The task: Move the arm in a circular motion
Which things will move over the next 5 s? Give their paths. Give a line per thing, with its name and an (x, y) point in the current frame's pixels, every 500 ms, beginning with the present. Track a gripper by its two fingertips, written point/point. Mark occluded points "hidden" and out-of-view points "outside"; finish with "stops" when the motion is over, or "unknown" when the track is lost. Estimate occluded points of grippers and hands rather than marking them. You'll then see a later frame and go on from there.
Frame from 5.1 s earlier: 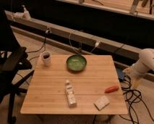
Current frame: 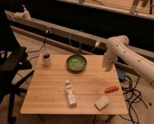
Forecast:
robot gripper: (103, 67)/(106, 71) (102, 68)/(104, 72) (100, 68)/(102, 72) (98, 69)/(100, 72) (96, 70)/(98, 73) (94, 71)/(96, 73) (92, 72)/(94, 74) (90, 73)/(92, 74) (88, 73)/(90, 75) (87, 74)/(88, 75) (85, 75)/(86, 76)

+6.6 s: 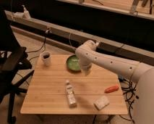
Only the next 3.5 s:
robot gripper: (85, 75)/(87, 75) (88, 75)/(90, 76) (92, 76)/(93, 76) (95, 76)/(96, 76) (98, 77)/(99, 77) (101, 77)/(102, 77) (104, 78)/(106, 78) (106, 78)/(108, 78)

